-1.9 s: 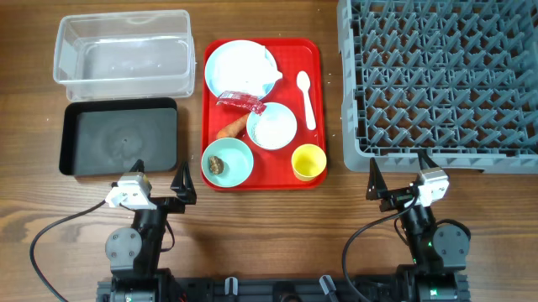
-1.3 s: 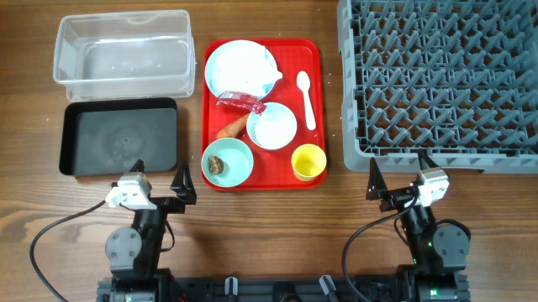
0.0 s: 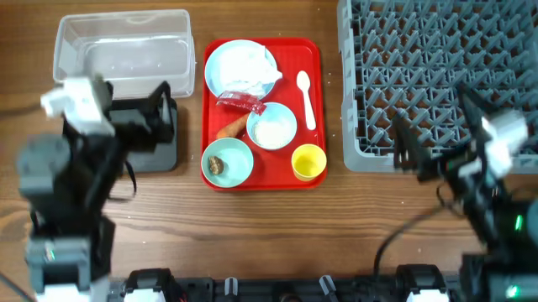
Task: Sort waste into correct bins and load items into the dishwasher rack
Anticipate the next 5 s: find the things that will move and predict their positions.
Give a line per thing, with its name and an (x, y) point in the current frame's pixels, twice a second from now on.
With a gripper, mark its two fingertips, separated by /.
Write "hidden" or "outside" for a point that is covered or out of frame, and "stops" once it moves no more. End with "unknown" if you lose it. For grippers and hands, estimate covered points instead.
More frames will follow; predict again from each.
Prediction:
crumpled white napkin: (248, 70) (248, 70) (248, 70) (250, 69) (255, 64) (242, 46) (173, 23) (141, 60) (139, 62) (141, 65) (143, 67)
red wrapper: (241, 102) (241, 102) (241, 102) (240, 103) (235, 106) (216, 116) (191, 136) stops
robot's left gripper: (113, 79)/(166, 81) (196, 69)/(238, 73) (219, 45)/(257, 50) (229, 76)/(264, 82) (249, 87)/(250, 87) (247, 44)/(247, 44) (149, 36)/(149, 36) (110, 60)/(146, 43) (121, 54)/(146, 42) (124, 57)/(157, 38) (151, 57)/(184, 47)
robot's right gripper: (392, 106)/(452, 78) (359, 47)/(399, 40) (354, 55)/(390, 58) (353, 65)/(389, 69) stops

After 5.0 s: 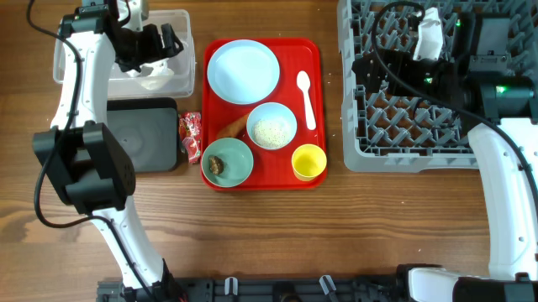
light blue bowl: (272, 126) (272, 126) (272, 126) (272, 126) (273, 126) (276, 122) (256, 112) (174, 125) (121, 130) (99, 120) (88, 117)
white rice: (271, 133) (271, 133) (271, 133) (271, 133) (272, 133) (277, 130) (254, 121) (169, 132) (114, 144) (96, 147) (94, 150)
robot's left gripper: (151, 57)/(184, 47) (177, 86)/(211, 80) (223, 73)/(256, 73) (256, 109)/(288, 116) (297, 121)/(323, 132) (302, 131)/(307, 133) (285, 101)/(285, 101) (166, 101)/(166, 101) (129, 114)/(129, 114) (101, 105)/(101, 105) (84, 103)/(84, 103)

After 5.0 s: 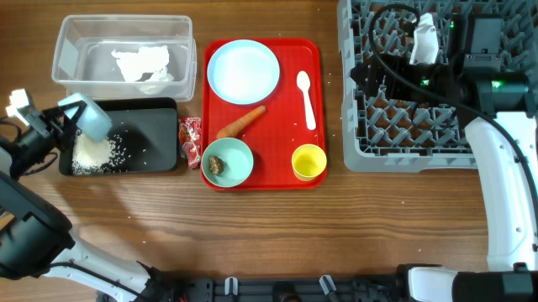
light blue bowl: (88, 117) (107, 107) (126, 98) hidden hidden (284, 117) stops
mint green bowl: (227, 162) (227, 162) (227, 162) (227, 162) (227, 162) (227, 162) (226, 161) (214, 150) (166, 117) (129, 116) (116, 117)
orange carrot: (240, 123) (240, 123) (240, 123) hidden hidden hidden hidden hidden (235, 112) stops
robot's left gripper: (84, 103)/(84, 103) (83, 102)/(83, 102) (126, 80)/(126, 80) (298, 87)/(298, 87) (302, 122)/(307, 125) (259, 113)/(284, 123) (240, 159)/(260, 166) (252, 159)/(252, 159) (173, 105)/(173, 105) (112, 112)/(112, 112) (110, 111)/(110, 111)

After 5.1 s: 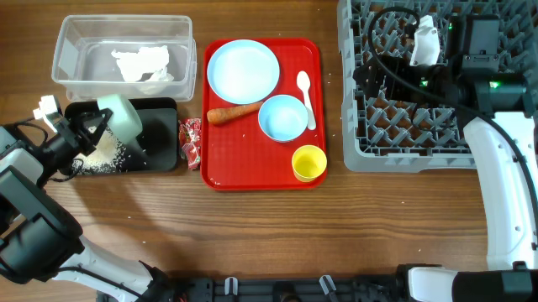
mint green bowl: (120, 117) (126, 122) (132, 102) (222, 117) (239, 133) (235, 143) stops
robot's left gripper: (111, 112)/(111, 112) (111, 112)/(111, 112) (113, 99)/(113, 99) (250, 110)/(250, 110) (259, 148)/(260, 148) (223, 140)/(245, 139) (194, 173)/(199, 152) (190, 169)/(191, 145) (193, 170)/(194, 152) (194, 162)/(194, 162) (189, 131)/(189, 131)

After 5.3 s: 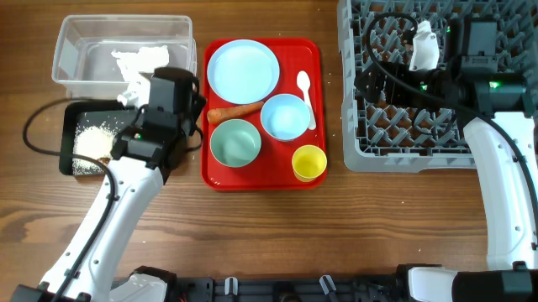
red wrapper: hidden (166, 70) hidden hidden (151, 78) (151, 78) (151, 78) (151, 78) hidden hidden hidden
yellow cup: (308, 162) (308, 162) (308, 162) (308, 162) (308, 162) (308, 162) (311, 164) (282, 94) (282, 82) (293, 71) (337, 65)
robot's left gripper: (186, 96)/(186, 96) (144, 46)/(144, 46) (143, 56)/(170, 24) (219, 90)/(264, 92) (260, 104)/(301, 114) (277, 144)/(304, 156) (300, 160)/(302, 161) (272, 99)/(272, 99) (272, 66)/(272, 66) (277, 70)/(278, 71) (273, 71)/(276, 73)
robot's right gripper: (356, 82)/(394, 86) (356, 81)/(394, 85) (356, 80)/(394, 85) (356, 79)/(394, 84) (356, 80)/(394, 84) (356, 78)/(394, 83) (356, 78)/(394, 83) (349, 74)/(383, 75) (307, 84)/(312, 54) (289, 87)/(290, 69) (334, 66)/(340, 57)

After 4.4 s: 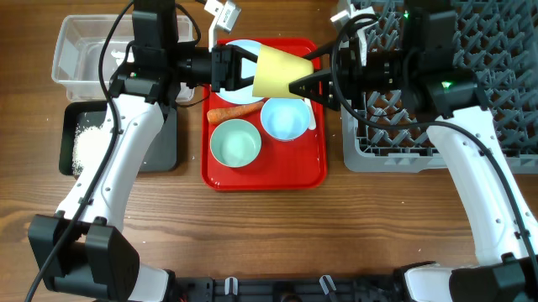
light blue bowl: (285, 117) (285, 117) (285, 117) (285, 117) (285, 117) (285, 117) (287, 115) (300, 98) hidden (433, 7) (426, 10)
yellow cup: (282, 73) (325, 66) (377, 84) (419, 130) (413, 135) stops
robot's left gripper: (278, 72)/(278, 72) (278, 69)/(279, 73) (229, 91)/(244, 88) (178, 95)/(200, 90) (172, 94)/(196, 89) (117, 85)/(145, 69) (115, 90)/(142, 73) stops
robot's right gripper: (289, 87)/(291, 69) (312, 75)/(315, 60) (380, 90)/(400, 97) (419, 124)/(444, 136) (398, 123)/(432, 136) (333, 75)/(365, 78) (296, 122)/(308, 121) (324, 101)/(324, 101) (415, 2)/(415, 2) (442, 3)/(443, 3) (434, 8)/(436, 7)

